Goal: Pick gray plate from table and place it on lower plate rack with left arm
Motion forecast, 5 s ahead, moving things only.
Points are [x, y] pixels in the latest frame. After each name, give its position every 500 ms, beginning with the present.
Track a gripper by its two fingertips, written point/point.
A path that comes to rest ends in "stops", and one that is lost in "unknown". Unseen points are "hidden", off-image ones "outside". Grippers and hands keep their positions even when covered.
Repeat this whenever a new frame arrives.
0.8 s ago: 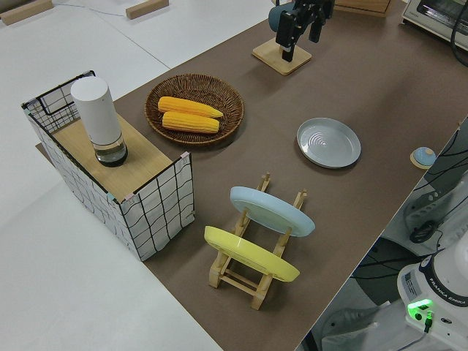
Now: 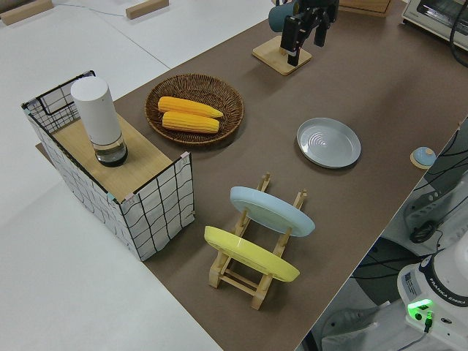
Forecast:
gray plate: [329, 143] [329, 143] [329, 143] [329, 143] [329, 143] [329, 143] [329, 143] [329, 142] [328, 135] [329, 119] [336, 95]
black robot gripper: [292, 64]/[319, 45] [295, 87]/[319, 68] [298, 110]/[320, 90] [301, 129]/[322, 109] [304, 148]/[324, 128] [307, 166]/[325, 146] [308, 167]/[321, 153] [311, 163]/[317, 156] [311, 151]/[314, 147] [313, 131]/[316, 128] [319, 106]/[322, 102]

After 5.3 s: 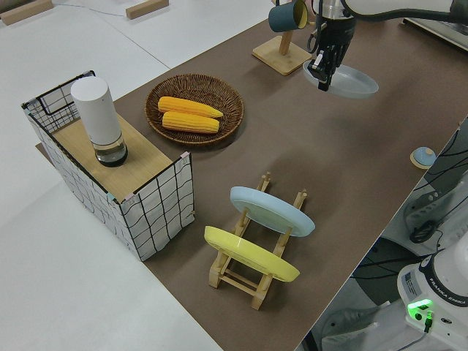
gray plate: [341, 79] [327, 101] [316, 123] [313, 138] [308, 151] [302, 164] [295, 172] [288, 179] stops
black robot gripper: [322, 89]/[326, 86] [313, 101]/[316, 97] [304, 111]/[308, 108] [305, 119]/[309, 116] [302, 131]/[305, 128] [298, 142]/[301, 140] [290, 150]/[294, 148] [283, 155]/[288, 155] [289, 139]/[297, 137] [296, 122]/[305, 119] [301, 106]/[313, 99]

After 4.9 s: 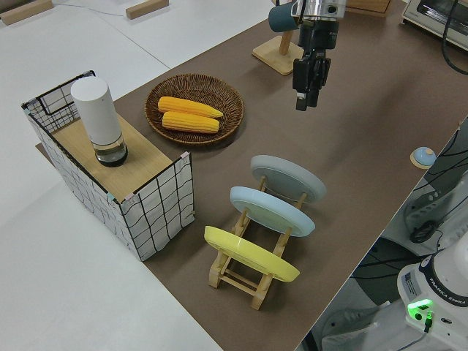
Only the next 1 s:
black robot gripper: [301, 110]/[312, 105] [301, 94]/[316, 82] [301, 79]/[320, 59]

